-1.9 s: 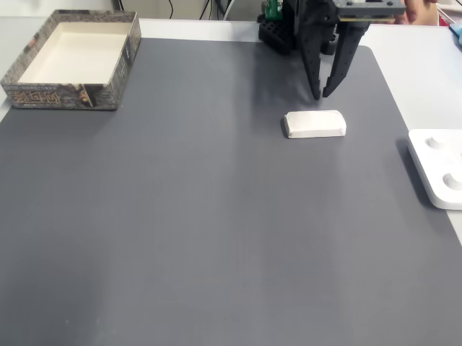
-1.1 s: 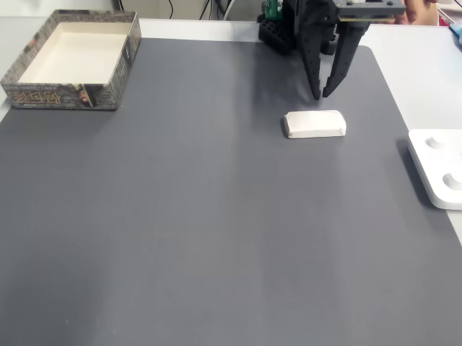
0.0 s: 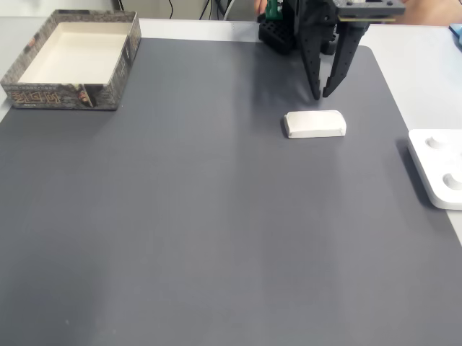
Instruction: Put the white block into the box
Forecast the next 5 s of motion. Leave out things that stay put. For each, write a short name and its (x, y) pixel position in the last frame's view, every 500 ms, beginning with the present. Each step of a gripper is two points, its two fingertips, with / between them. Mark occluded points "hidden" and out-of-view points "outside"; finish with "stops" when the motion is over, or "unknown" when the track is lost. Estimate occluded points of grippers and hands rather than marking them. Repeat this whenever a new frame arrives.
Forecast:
black robot gripper: (317, 99)/(325, 97) (317, 99)/(325, 97) (305, 86)/(313, 84) (303, 90)/(311, 88) (308, 101)/(316, 99) (316, 111)/(321, 107) (318, 109)/(320, 105) (319, 110)/(318, 104) (319, 116)/(308, 85) (317, 125)/(306, 87) (316, 131)/(308, 95)

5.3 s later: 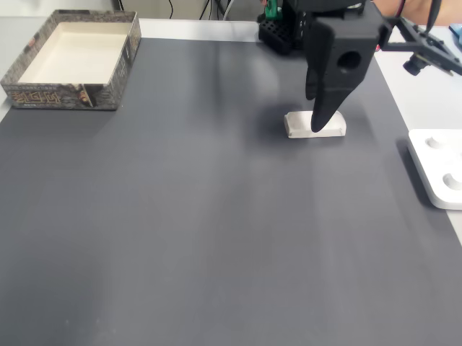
white block: (315, 124) (315, 124) (315, 124) (315, 124) (316, 124) (311, 113) (305, 99) (245, 81) (139, 47) (72, 28) (66, 25)
black robot gripper: (315, 132)/(310, 99) (313, 135)/(310, 106) (312, 137)/(309, 107) (311, 136)/(309, 109) (311, 134)/(310, 111) (305, 121)/(311, 99) (297, 104)/(311, 84) (230, 81)/(253, 68) (120, 40)/(154, 39) (58, 19)/(89, 28) (56, 14)/(82, 26)

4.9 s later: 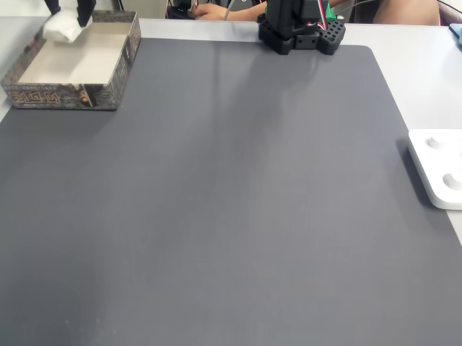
white block: (66, 25) (69, 43) (72, 59) (73, 63) (75, 65) stops
black robot gripper: (56, 14)/(82, 26) (58, 33)/(84, 44) (61, 50)/(87, 59) (60, 54)/(91, 61) (57, 55)/(97, 63) (54, 57)/(103, 64) (43, 1)/(96, 14) (150, 22)/(178, 26) outside outside (334, 83)/(343, 81)

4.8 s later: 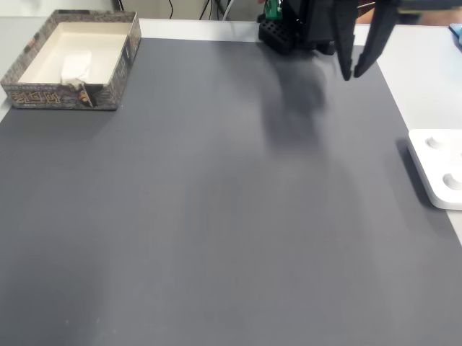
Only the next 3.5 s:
black robot gripper: (346, 79)/(357, 77) (314, 89)/(323, 86) (315, 97)/(324, 94) (319, 100)/(328, 97) (315, 99)/(324, 97) stops

